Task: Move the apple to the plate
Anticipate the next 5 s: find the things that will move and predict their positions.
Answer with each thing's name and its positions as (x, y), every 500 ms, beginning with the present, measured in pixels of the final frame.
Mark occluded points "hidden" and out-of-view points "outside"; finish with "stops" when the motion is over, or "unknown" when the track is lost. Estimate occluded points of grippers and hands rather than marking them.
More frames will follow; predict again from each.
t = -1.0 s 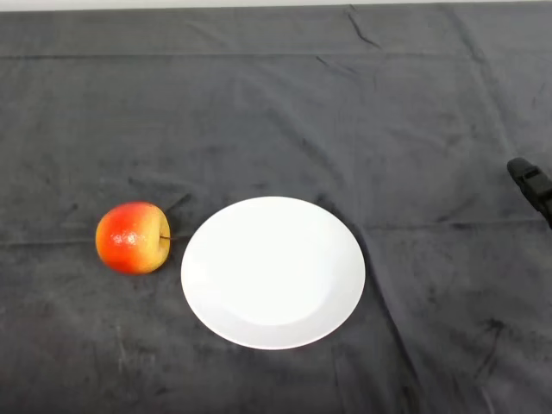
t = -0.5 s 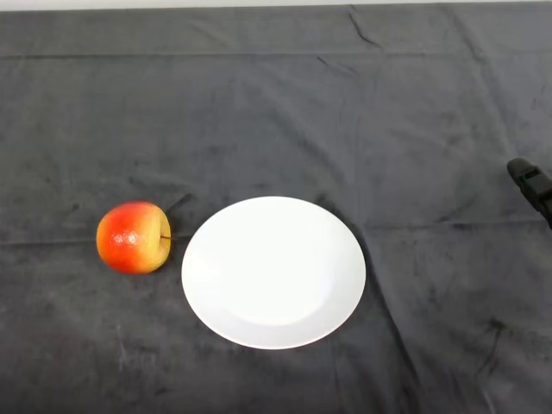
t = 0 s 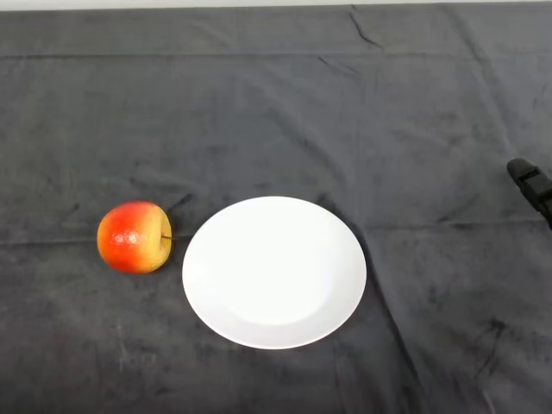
red and yellow apple: (133, 238) (133, 238) (133, 238) (130, 239) (140, 231) (141, 233) (140, 226) (155, 161) (216, 208) (266, 241) (263, 259)
robot's left hand: outside outside outside (13, 199) (85, 196) (138, 211) (158, 227) (175, 164) (237, 211) (285, 247) (279, 261)

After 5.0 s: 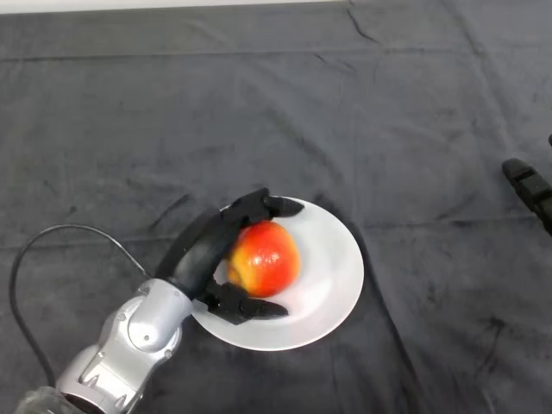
red and yellow apple: (263, 259) (260, 257) (236, 227) (231, 216) stops
robot's left hand: (279, 261) (253, 234) (123, 158) outside outside outside outside outside outside stops

